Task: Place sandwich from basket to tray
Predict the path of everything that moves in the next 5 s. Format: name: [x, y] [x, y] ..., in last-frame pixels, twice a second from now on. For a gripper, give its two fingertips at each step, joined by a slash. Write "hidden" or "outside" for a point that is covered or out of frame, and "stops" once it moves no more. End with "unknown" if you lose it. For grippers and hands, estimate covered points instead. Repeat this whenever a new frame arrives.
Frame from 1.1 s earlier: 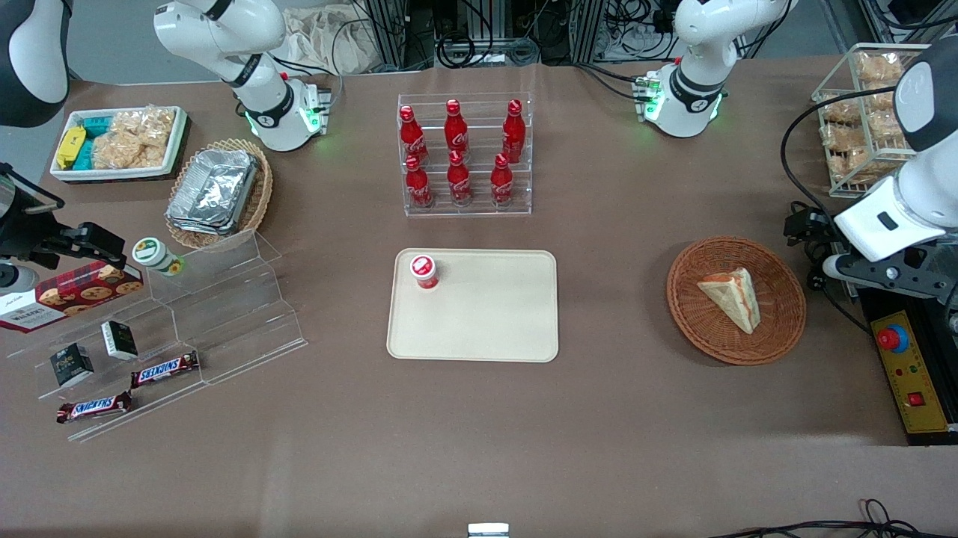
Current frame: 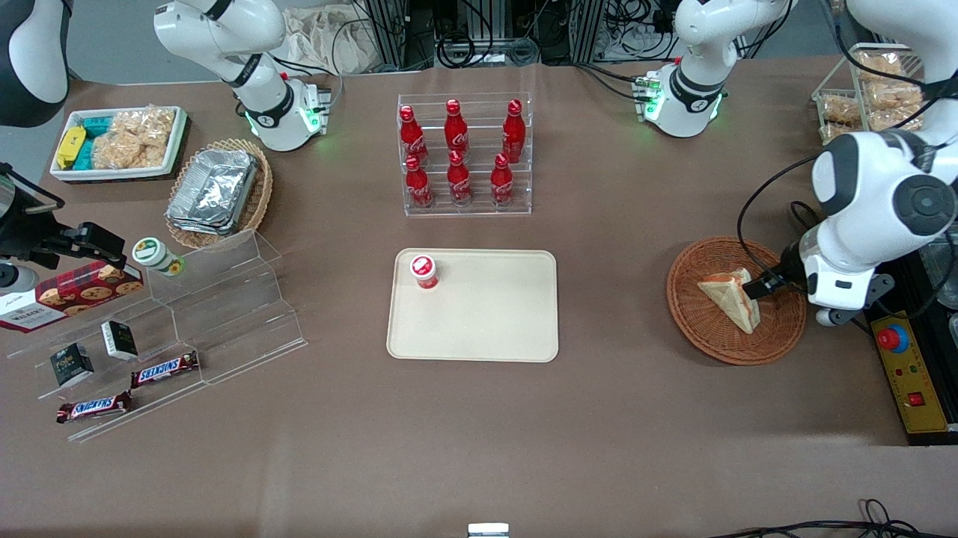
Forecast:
triangular wrapped sandwich: [733, 297] [733, 297] [739, 298] [756, 300] hidden hidden hidden hidden [528, 320] stops
gripper: [753, 296]/[788, 271] [738, 299]/[766, 271] [735, 299]/[752, 280] [755, 298]/[765, 290] [676, 314]/[685, 311] [552, 309]/[560, 308] [524, 310]/[540, 311] [556, 313]/[600, 310] [628, 280]/[674, 272] [713, 246]/[767, 245] [725, 252]/[780, 251]

